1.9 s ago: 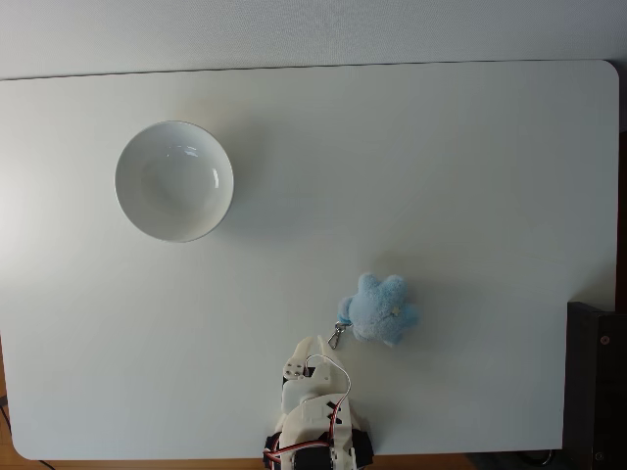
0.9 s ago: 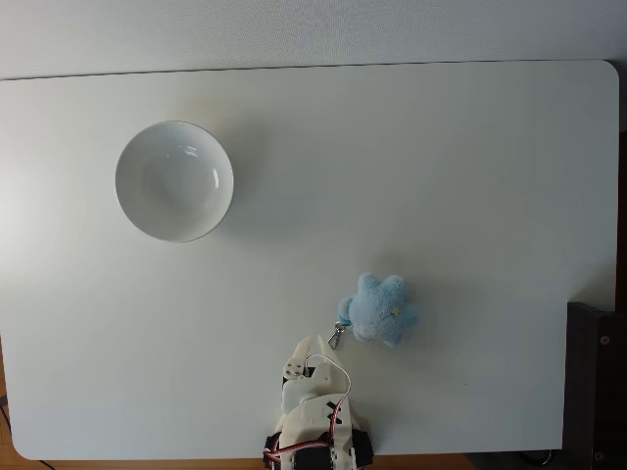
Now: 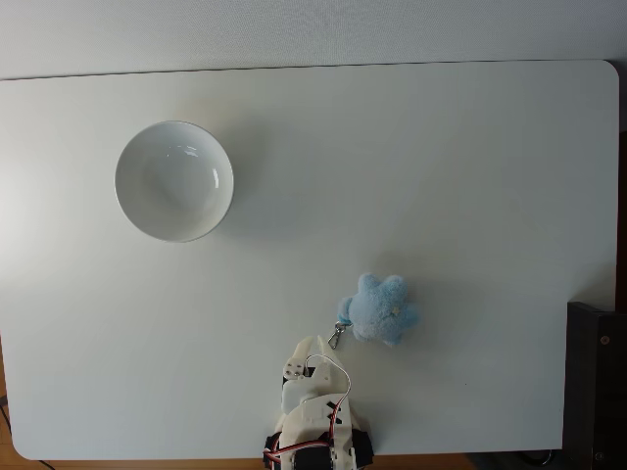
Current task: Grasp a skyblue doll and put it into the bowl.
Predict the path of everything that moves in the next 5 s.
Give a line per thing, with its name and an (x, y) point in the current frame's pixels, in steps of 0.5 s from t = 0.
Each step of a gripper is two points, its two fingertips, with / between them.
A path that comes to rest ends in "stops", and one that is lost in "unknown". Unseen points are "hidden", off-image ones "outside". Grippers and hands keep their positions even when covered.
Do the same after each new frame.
gripper: (315, 313)/(315, 313) (315, 313)/(315, 313) (314, 312)/(314, 312) (314, 325)/(314, 325) (327, 344)/(327, 344) (369, 348)/(355, 345) (431, 380)/(365, 339) (445, 384)/(383, 339) (447, 341)/(395, 299) (467, 304)/(417, 262) (446, 313)/(378, 257)

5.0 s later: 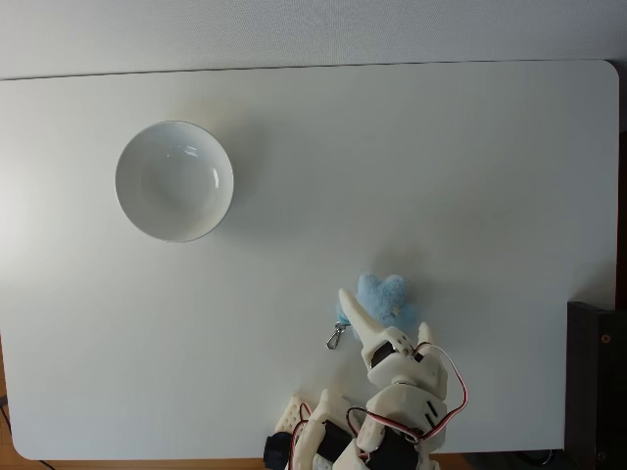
sky-blue plush doll: (378, 309) (378, 309) (379, 309) (379, 308) (379, 307) (380, 307) (385, 305) (393, 304) (423, 288) (458, 267) (458, 246)
gripper: (446, 313)/(378, 257) (432, 319)/(365, 262) (427, 312)/(374, 266) (439, 308)/(394, 263) (428, 301)/(382, 259) (424, 302)/(379, 261) (424, 297)/(407, 283) (428, 294)/(419, 286) (452, 280)/(442, 271) (493, 255)/(482, 245) (544, 221)/(525, 210)

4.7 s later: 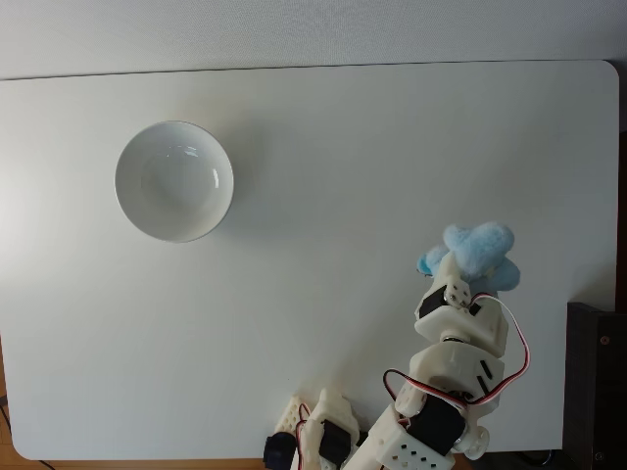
sky-blue plush doll: (472, 259) (448, 237) (377, 203) (235, 151) (167, 120) (120, 123) (101, 126) (100, 130) (103, 133) (126, 139) (151, 147)
gripper: (516, 241)/(503, 230) (536, 212)/(513, 201) (397, 200)/(361, 197) (247, 120)/(211, 125) (152, 83)/(125, 90) (102, 84)/(81, 93) (84, 97)/(66, 105) (83, 102)/(66, 110) (91, 107)/(75, 115) (113, 111)/(98, 118) (145, 124)/(131, 130)

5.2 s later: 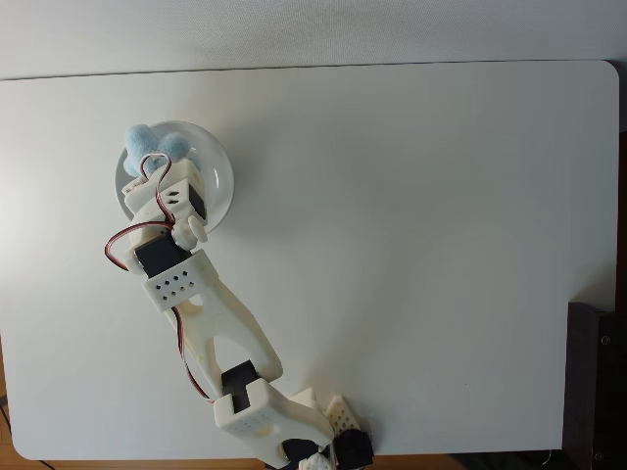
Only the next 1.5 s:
sky-blue plush doll: (156, 156) (154, 161) (159, 167) (159, 171)
gripper: (147, 131)/(133, 137) (151, 133)/(118, 146) (157, 135)/(83, 164) (147, 131)/(69, 162)

